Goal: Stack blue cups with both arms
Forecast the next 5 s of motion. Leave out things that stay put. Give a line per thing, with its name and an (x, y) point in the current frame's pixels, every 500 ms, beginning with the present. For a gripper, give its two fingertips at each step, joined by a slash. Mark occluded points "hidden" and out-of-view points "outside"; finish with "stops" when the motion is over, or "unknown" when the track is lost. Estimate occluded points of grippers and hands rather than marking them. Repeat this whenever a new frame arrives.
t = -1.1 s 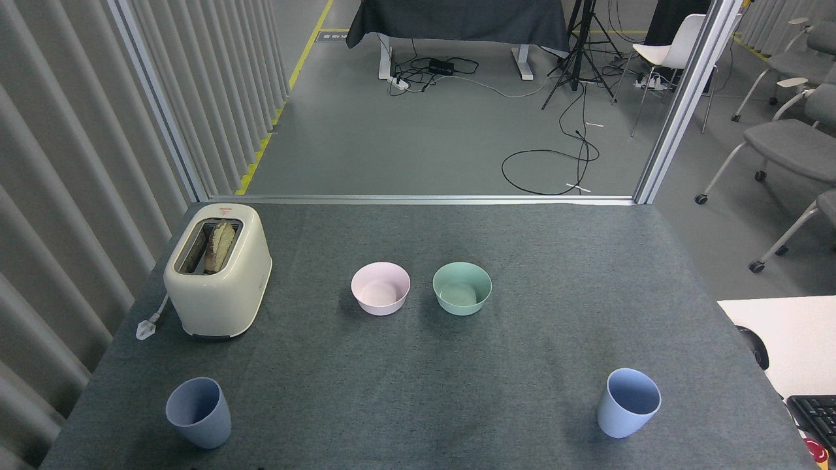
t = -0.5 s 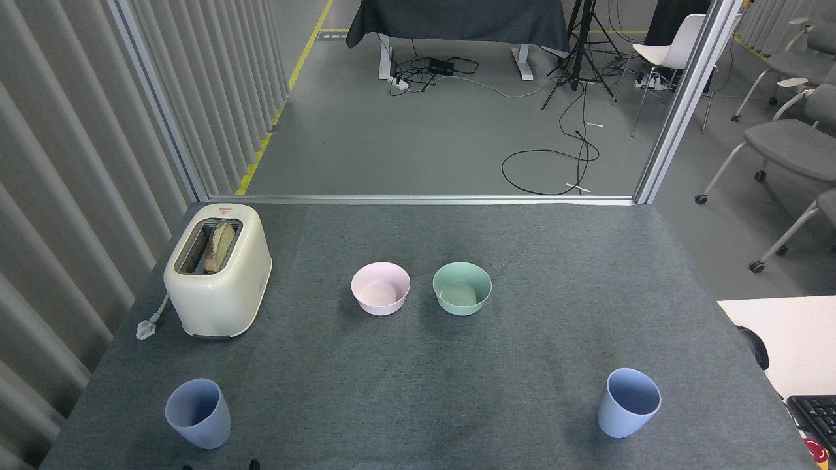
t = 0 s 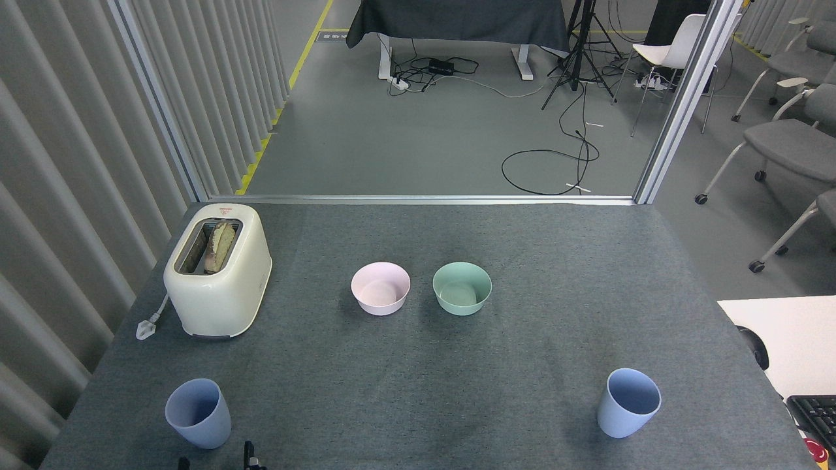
blue cup: (199, 413) (199, 413) (199, 412) (201, 406) (255, 396) (388, 401) stops
left gripper: (183, 458)/(248, 443) (183, 438)/(247, 423) (168, 433)/(231, 413) (176, 421)/(235, 403) (233, 410)/(287, 397) (362, 407)/(414, 411) (368, 409)/(419, 414) (358, 413)/(414, 431) (311, 446)/(371, 459) (221, 468)/(286, 469) (183, 469)/(249, 465)

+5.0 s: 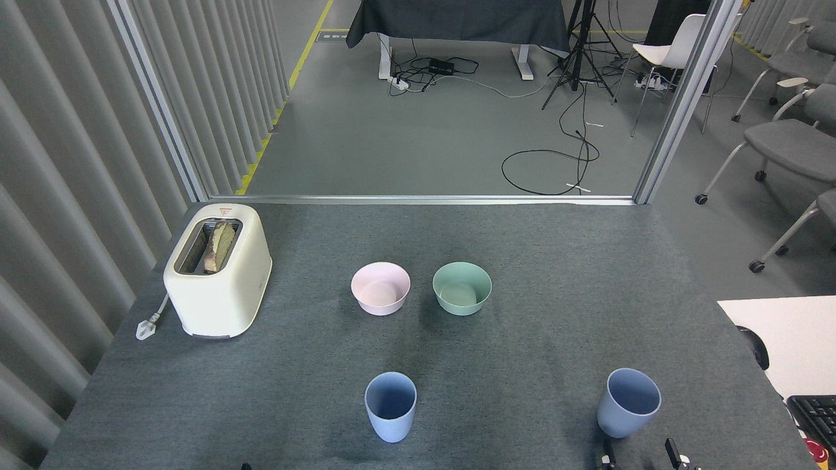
blue cup: (628, 402) (628, 402) (620, 399) (552, 351) (404, 341) (388, 364) (388, 374) (389, 380) (390, 383) stops
right gripper: (606, 440)/(669, 440) (599, 415)/(660, 415) (590, 403)/(648, 411) (522, 359)/(579, 363) (379, 358)/(434, 345) (364, 380)/(419, 366) (364, 389)/(419, 374) (364, 397)/(419, 380) outside outside outside

